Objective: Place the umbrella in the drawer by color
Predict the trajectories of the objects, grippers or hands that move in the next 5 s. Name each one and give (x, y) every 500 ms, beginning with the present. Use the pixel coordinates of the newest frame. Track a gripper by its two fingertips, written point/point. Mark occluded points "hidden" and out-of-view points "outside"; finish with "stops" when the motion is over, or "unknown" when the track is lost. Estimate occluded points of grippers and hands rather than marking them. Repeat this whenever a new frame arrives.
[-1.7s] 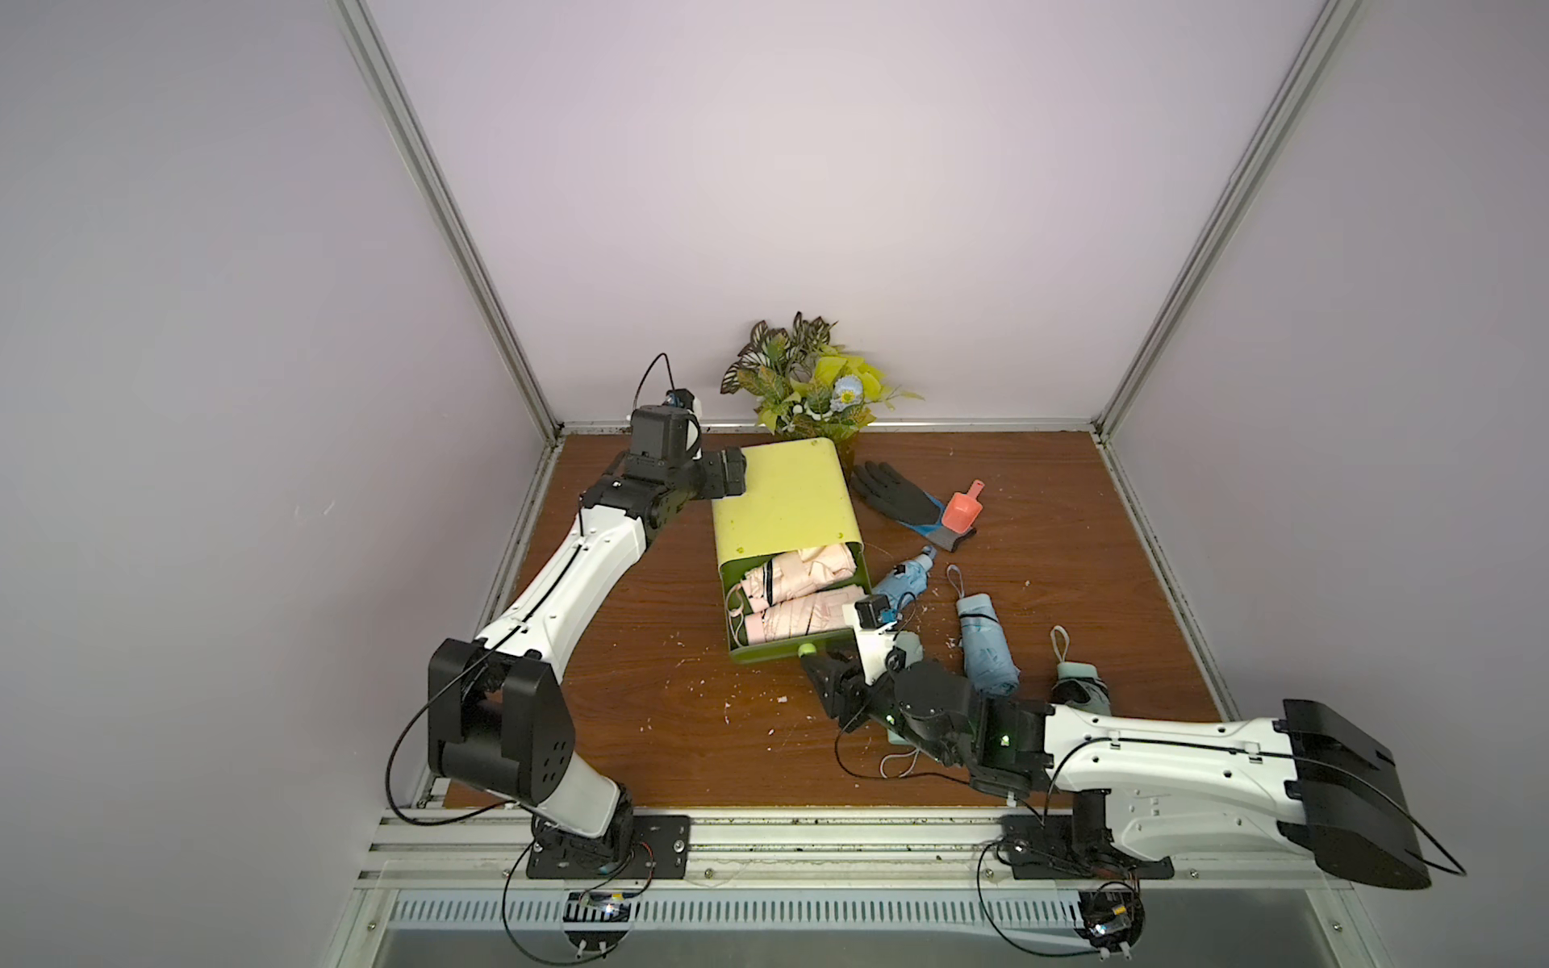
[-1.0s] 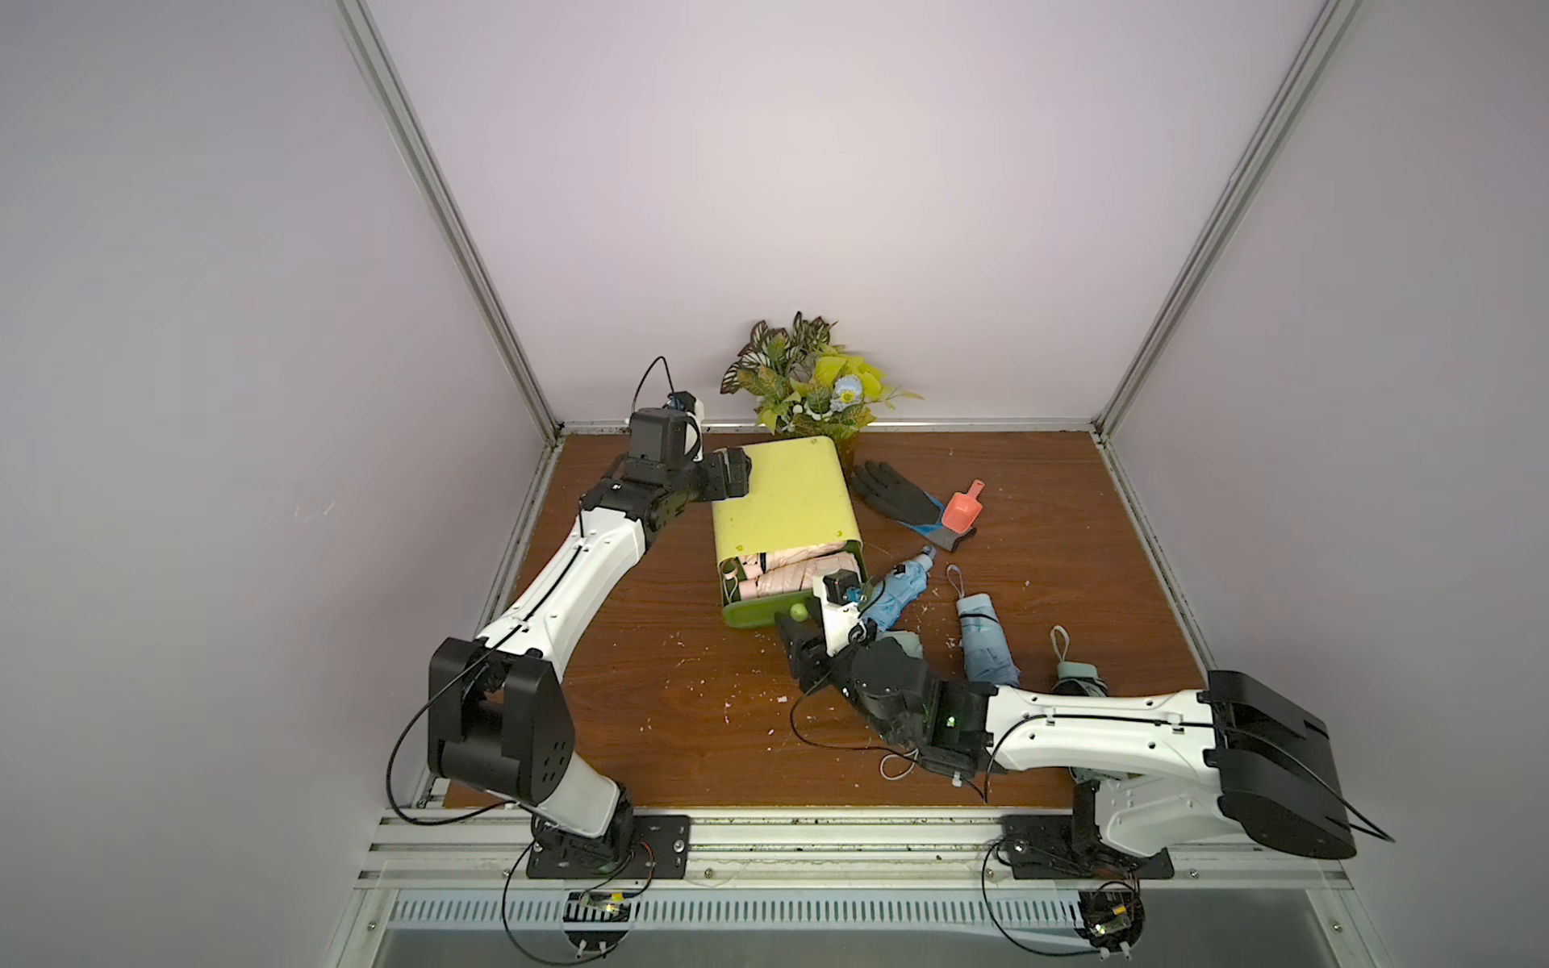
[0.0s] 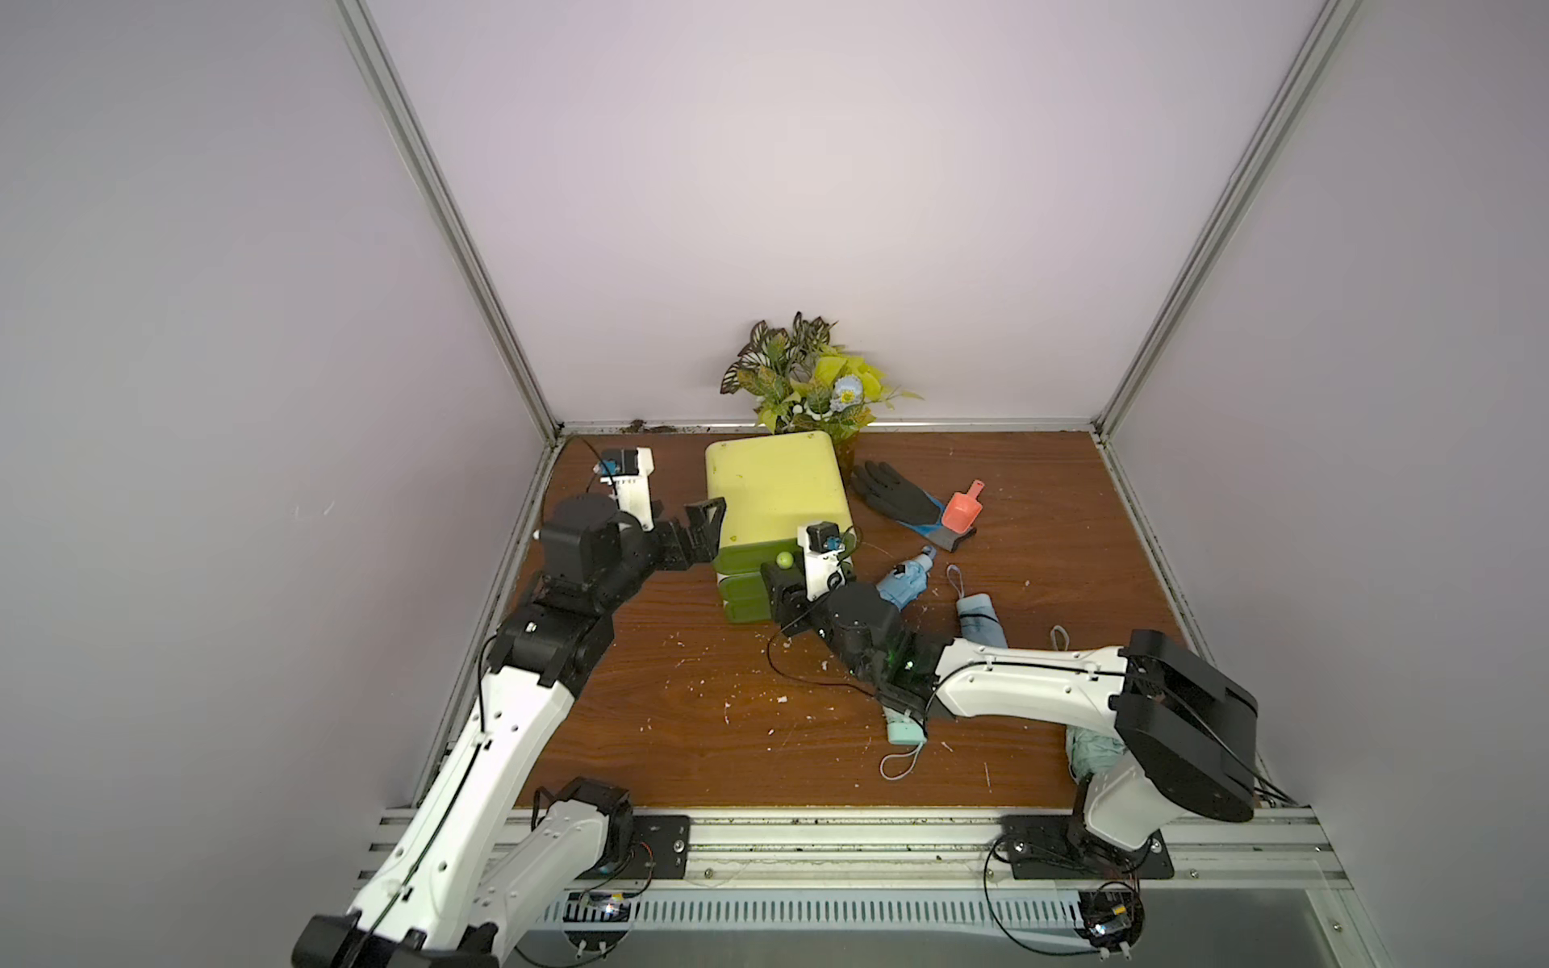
green middle drawer: (782, 552) (782, 552) (782, 552) (782, 552) (782, 552) (782, 556) (784, 567) (789, 600) (789, 609) stops
left gripper: (724, 499)/(714, 547) (729, 551)/(719, 596) (735, 564)/(727, 606) (736, 564)/(730, 605) (735, 562)/(731, 604) (734, 564)/(731, 605) (735, 564)/(731, 605) (735, 564)/(731, 605) (734, 564)/(729, 605) (733, 560)/(726, 605) (734, 551)/(721, 603)
right gripper: (762, 569)/(784, 566) (778, 600)/(800, 594) (784, 607)/(805, 602) (781, 598)/(802, 594) (777, 589)/(797, 587) (778, 591)/(796, 590) (785, 605)/(800, 603) (791, 639)/(806, 637) (788, 654)/(804, 652) (785, 667)/(805, 664) (793, 673)/(817, 668)

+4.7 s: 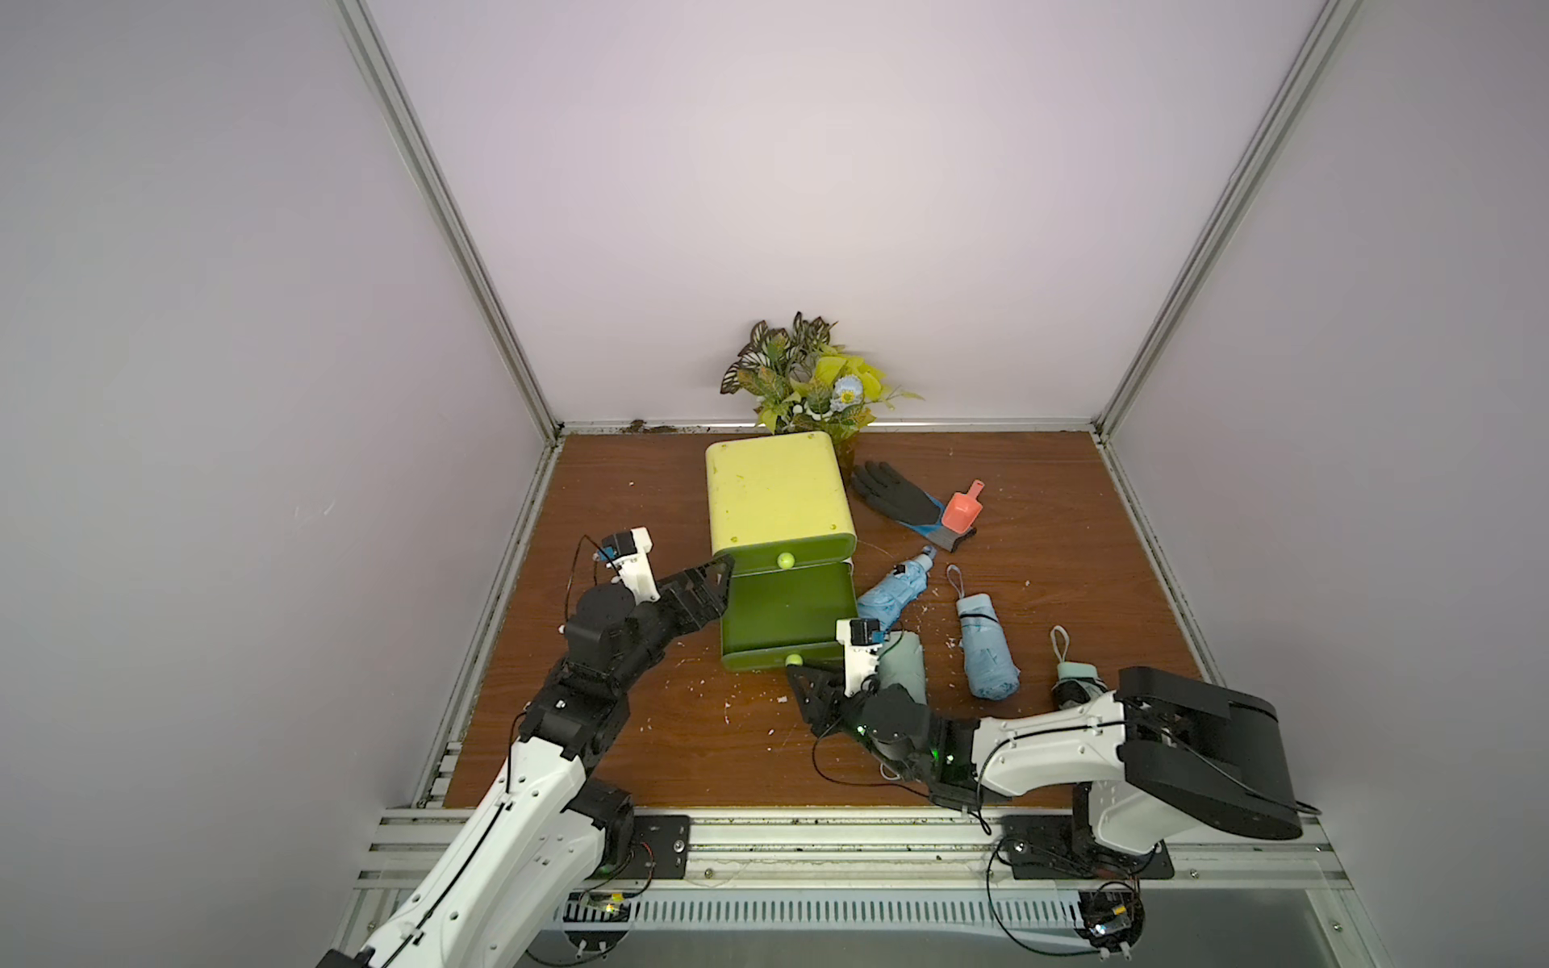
mint green folded umbrella: (903, 687) (903, 687) (903, 687) (903, 687) (903, 687) (910, 687) (948, 664) (928, 611) (897, 600) (886, 600) (879, 602)
left gripper: (733, 557)/(724, 605) (734, 555)/(719, 609) (736, 564)/(716, 624) (724, 581)/(707, 641) (724, 583)/(704, 646) (721, 583)/(704, 644) (749, 571)/(726, 636) (835, 553)/(800, 613) (882, 556)/(845, 610) (893, 563)/(853, 612) (886, 568)/(841, 615)
right gripper: (784, 670)/(806, 668) (815, 675)/(838, 663) (871, 678)/(891, 651) (900, 663)/(929, 653) (876, 673)/(922, 665) (883, 675)/(929, 670) (929, 665)/(960, 649) (908, 628)/(918, 590) (880, 622)/(885, 587) (871, 624)/(882, 592) (861, 612)/(893, 583)

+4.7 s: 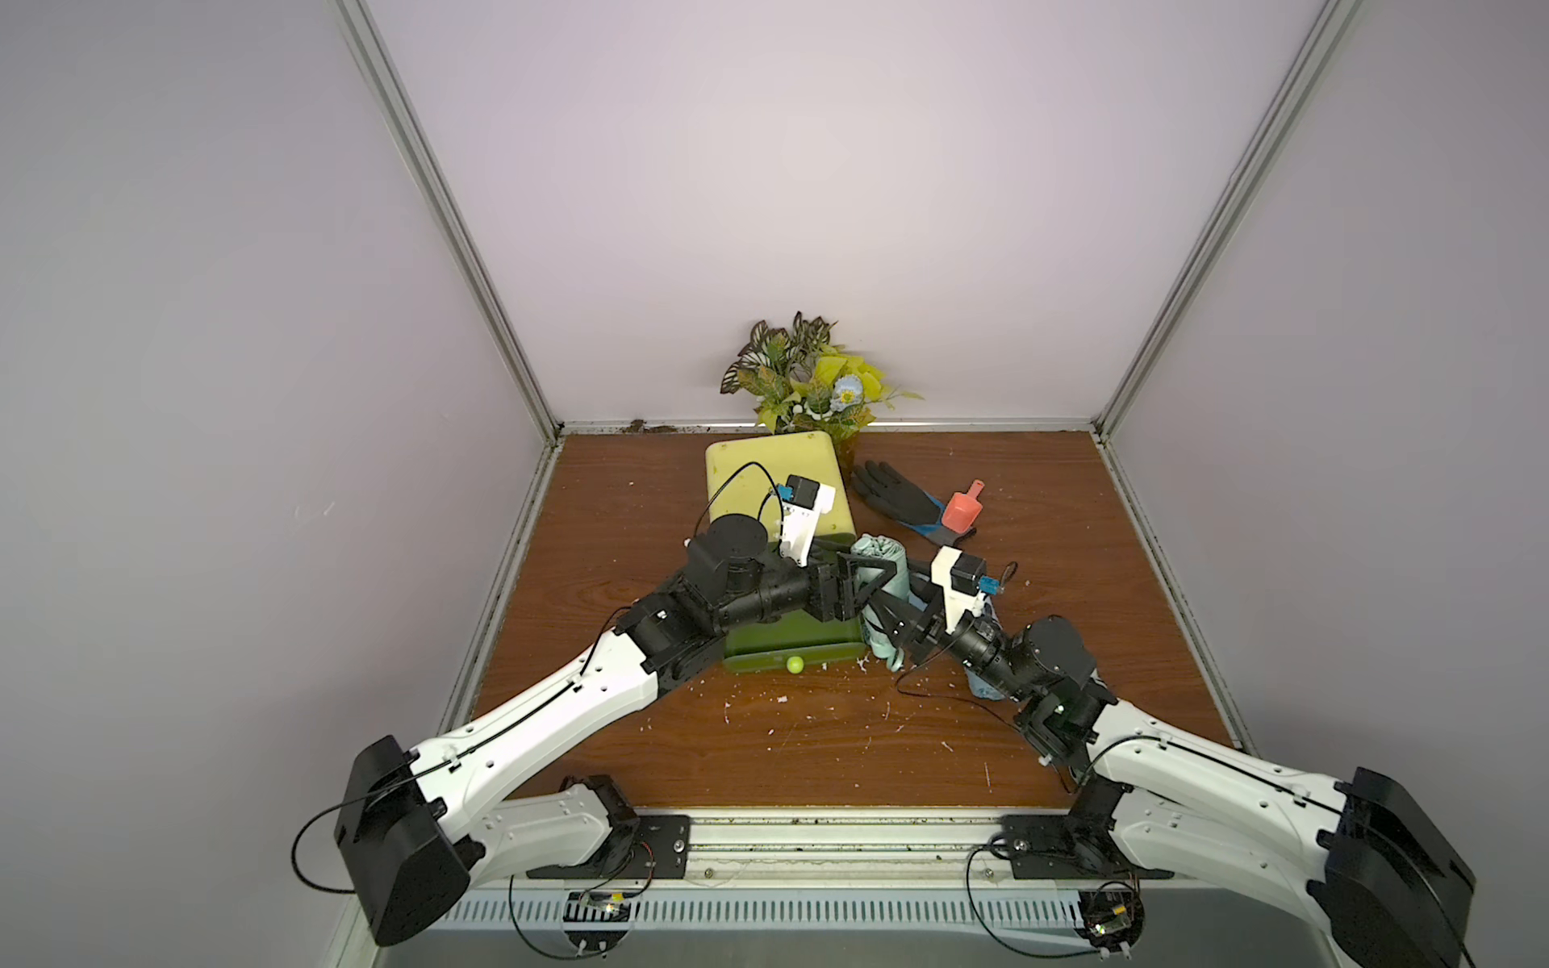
mint green folded umbrella: (883, 600) (877, 602) (830, 547) (789, 586) hidden (801, 632) stops
mint green folded umbrella: (1087, 721) (1087, 721) hidden (1087, 721) (1087, 721) (1087, 721) (1087, 721) (1065, 712) (1044, 702) (1027, 694) (1031, 692)
left gripper: (895, 566)/(854, 612) (880, 569)/(832, 617) (835, 518)/(801, 581) (813, 559)/(785, 607) (817, 595)/(796, 631) (830, 612)/(808, 653) (828, 612)/(801, 661) (800, 622)/(769, 682) (772, 631)/(737, 704) (751, 639)/(712, 721) (752, 639)/(712, 722)
right gripper: (869, 624)/(881, 593) (855, 604)/(901, 577) (881, 622)/(927, 569) (914, 611)/(965, 571) (932, 600)/(991, 569) (959, 581)/(1026, 564) (983, 569)/(1041, 588) (988, 599)/(1042, 609) (993, 629)/(1044, 630) (1000, 657)/(1048, 650) (1009, 675)/(1056, 672)

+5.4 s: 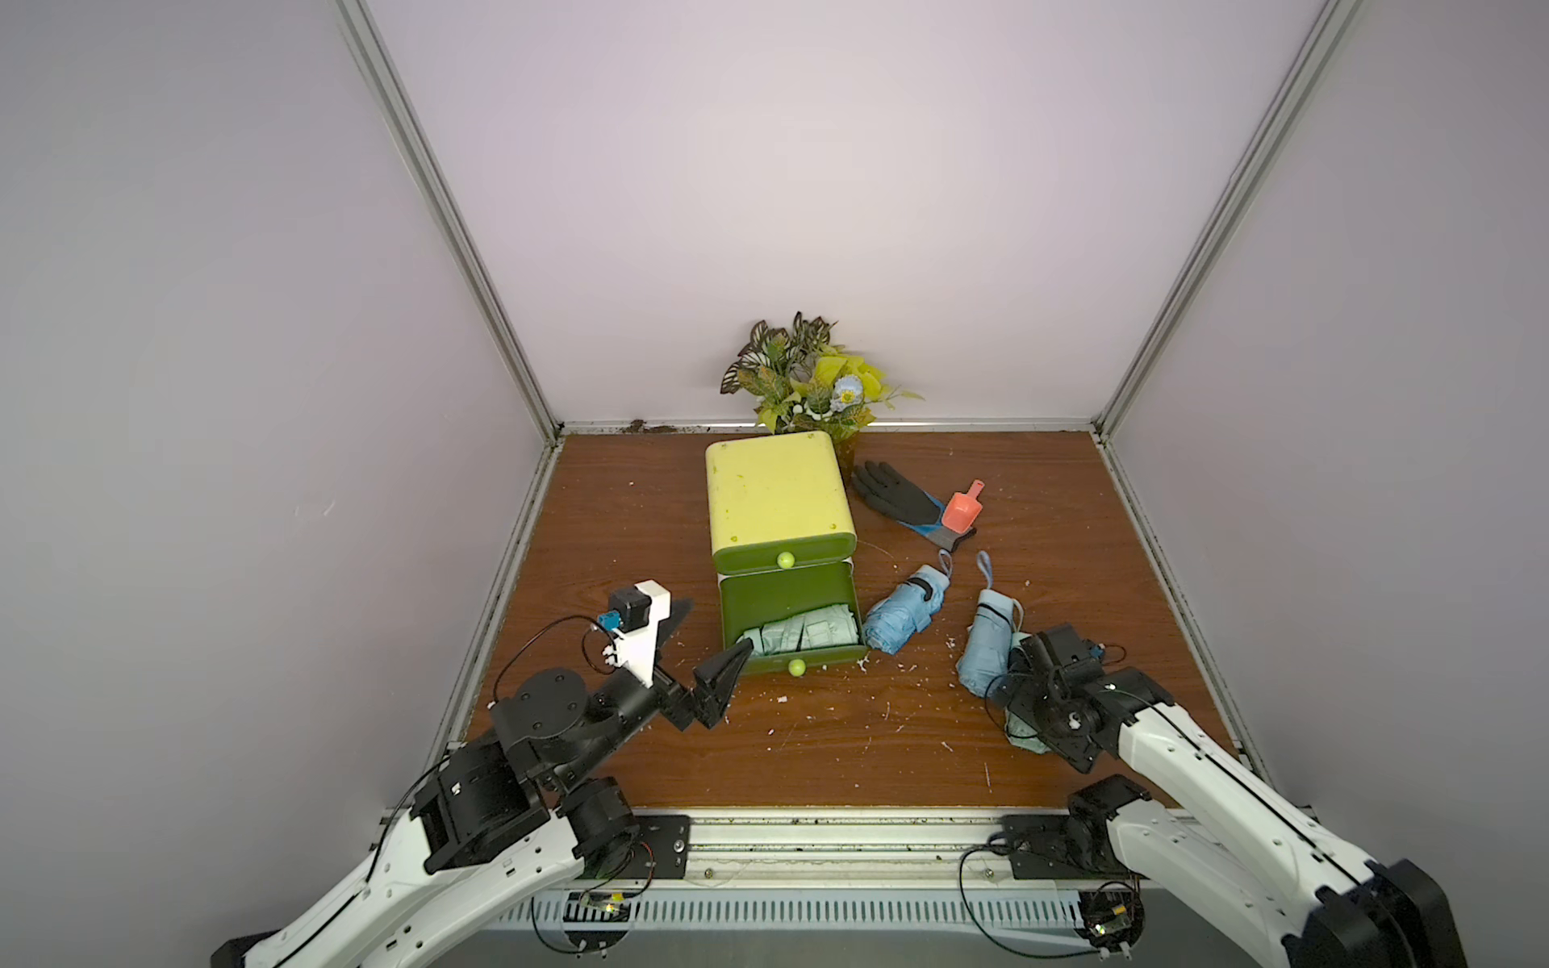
mint green folded umbrella: (1029, 692) (1029, 644) (1029, 595) (991, 686) (967, 740) (964, 739) (928, 697) (871, 650) (841, 632) (837, 617) (818, 590)
left gripper: (750, 641)/(712, 724) (753, 640)/(714, 722) (755, 639)/(716, 721) (773, 624)/(736, 701) (780, 616)/(744, 692) (769, 618)/(733, 697) (772, 620)/(734, 698) (811, 628)/(765, 697) (850, 634)/(789, 693) (850, 607)/(782, 671) (833, 574)/(780, 639)
right gripper: (1000, 692)/(1050, 687) (1003, 651)/(1046, 632) (1007, 610)/(1041, 576) (966, 614)/(1007, 599) (941, 643)/(987, 639) (941, 707)/(987, 704) (911, 709)/(954, 696) (854, 682)/(892, 664) (820, 676)/(854, 660) (840, 678)/(873, 640) (882, 666)/(920, 600)

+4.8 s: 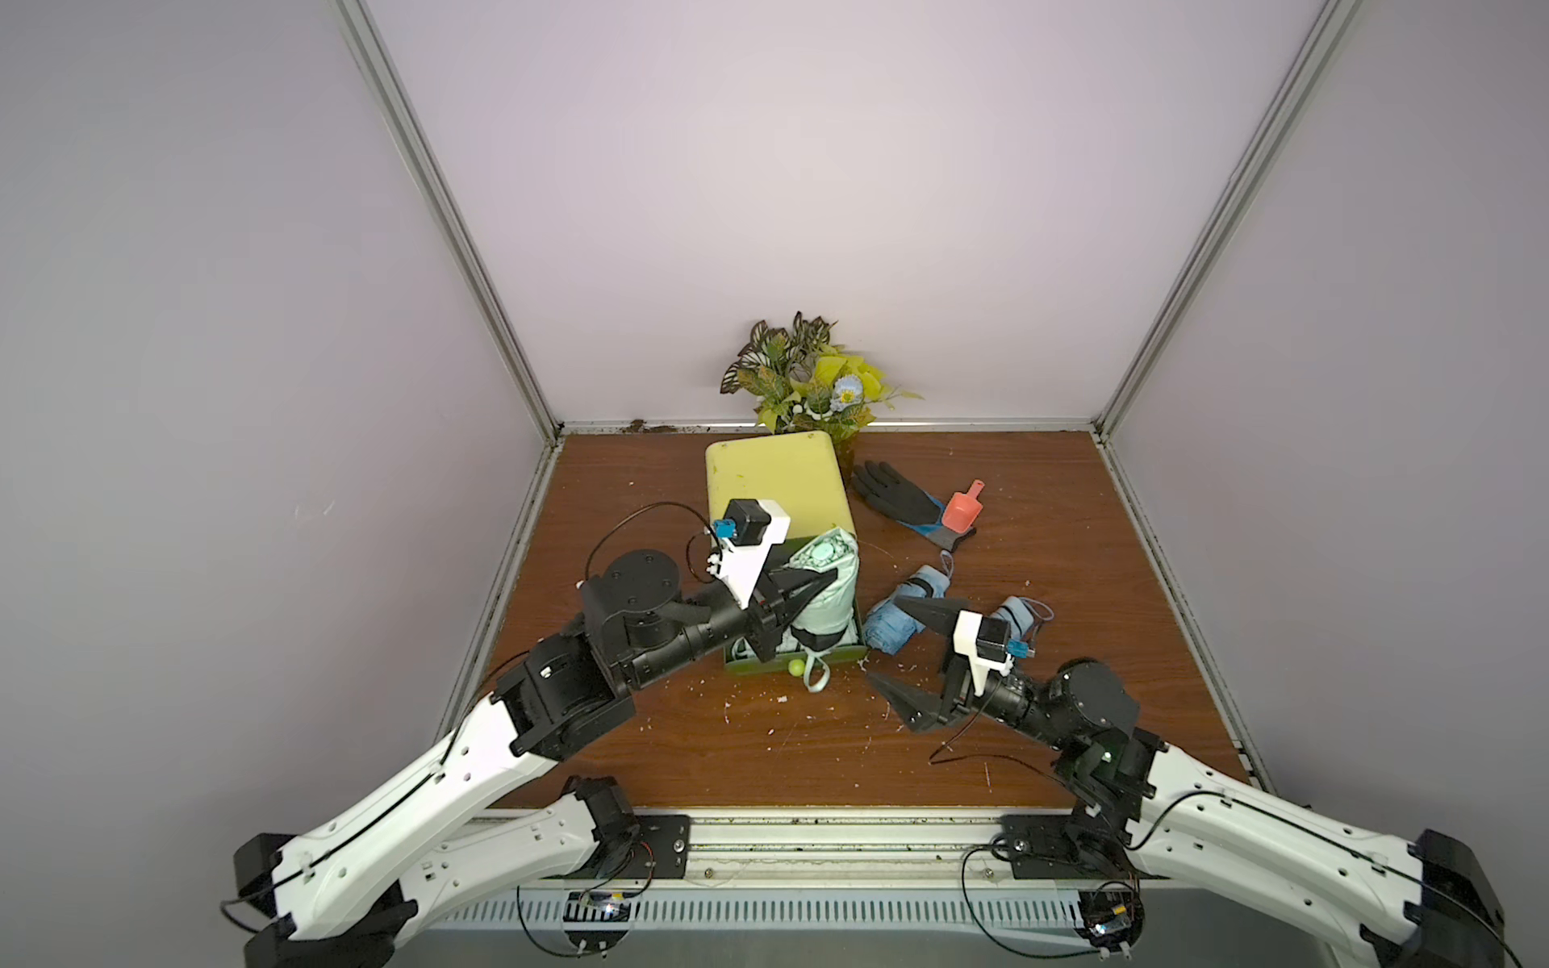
green middle drawer: (789, 617) (789, 617) (789, 617) (789, 617) (789, 617) (789, 617) (789, 617) (789, 617) (789, 617) (788, 607) (783, 573)
mint green folded umbrella: (801, 632) (801, 632) (801, 632) (801, 632) (799, 633) (796, 634) (796, 634) (796, 634) (796, 634) (793, 621) (789, 590)
mint green folded umbrella: (823, 588) (811, 592) (801, 595) (798, 594) (795, 594) (794, 595) (794, 595) (794, 595) (794, 595) (790, 586) (787, 559)
left gripper: (837, 574)/(774, 646) (825, 575)/(788, 627) (814, 572)/(798, 611) (806, 552)/(795, 604) (809, 545)/(798, 604) (793, 499)/(784, 554) (771, 466)/(765, 515) (756, 460)/(748, 502) (741, 454)/(732, 489) stops
right gripper: (867, 675)/(898, 603) (905, 652)/(953, 597) (937, 634)/(997, 593) (937, 632)/(997, 593) (920, 636)/(976, 593) (855, 671)/(906, 634) (816, 687)/(859, 662) (802, 683)/(834, 668) (787, 678)/(809, 674) (781, 660)/(798, 657) (776, 610)/(792, 608)

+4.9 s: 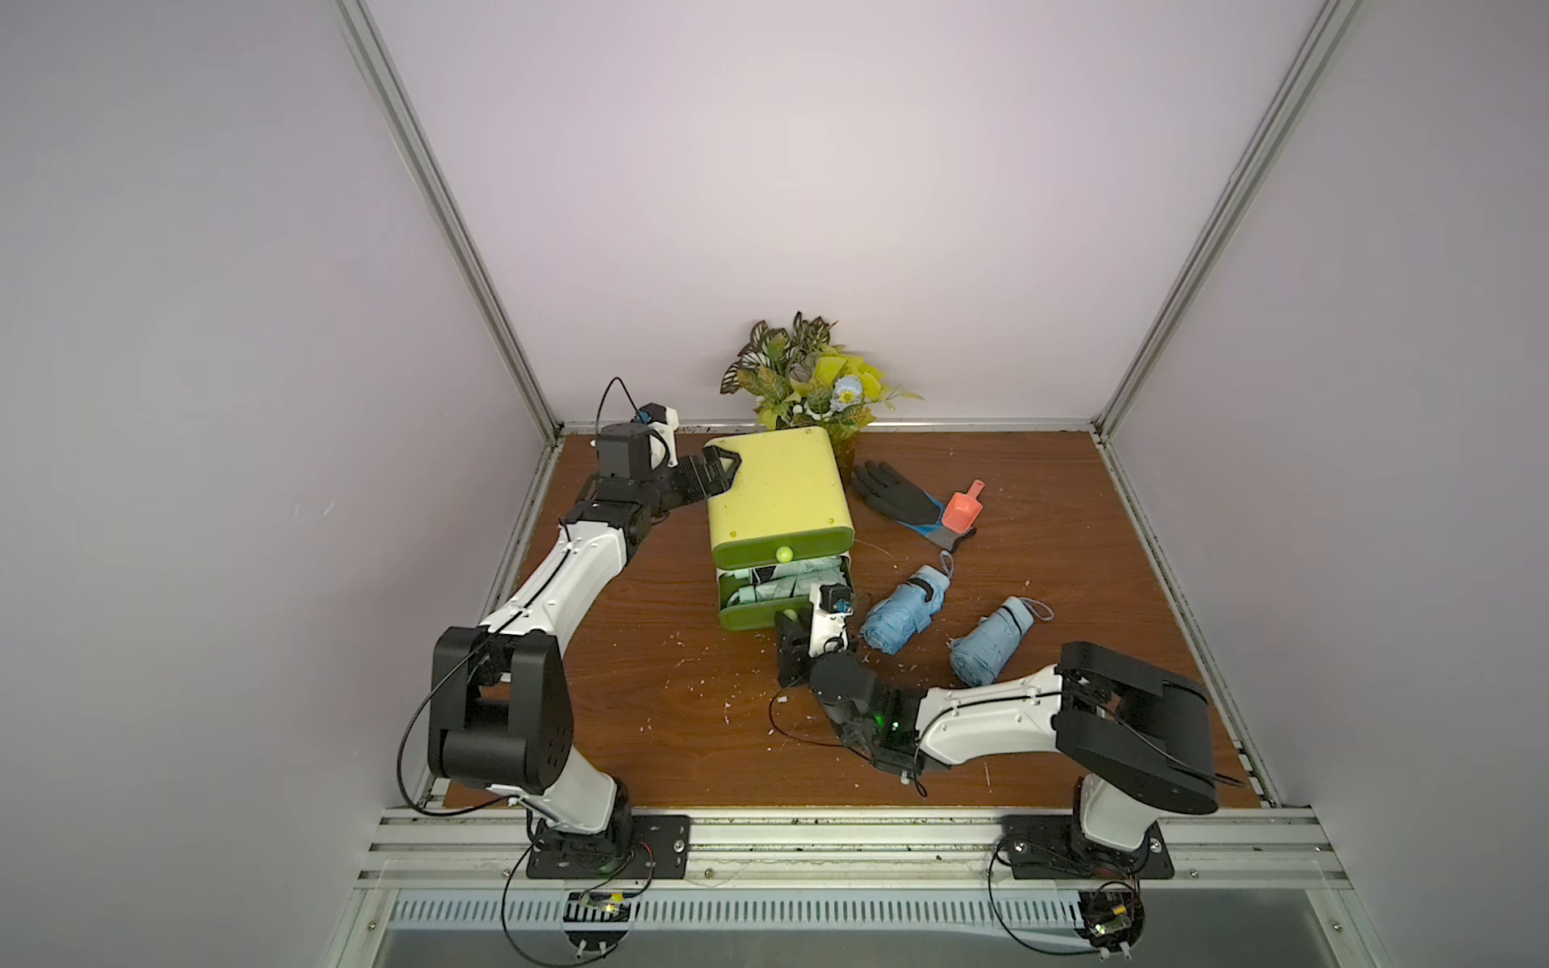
green middle drawer: (784, 578) (779, 549) stops
green bottom drawer: hidden (782, 574) (782, 571) (782, 571) (782, 571) (782, 571) (782, 571) (784, 571) (791, 578) (791, 609) (789, 627)
left gripper: (738, 453)/(728, 486) (746, 460)/(733, 491) (738, 460)/(728, 496) (732, 540)/(721, 578) (732, 588)/(721, 625) (742, 588)/(732, 622) stops
right gripper: (777, 617)/(794, 615) (770, 583)/(787, 583) (777, 593)/(794, 590) (786, 608)/(806, 604) (789, 615)/(810, 611) (783, 609)/(803, 607) (777, 604)/(796, 604) (777, 603)/(794, 602) (789, 610)/(804, 607) (786, 645)/(803, 643) (784, 668)/(801, 663)

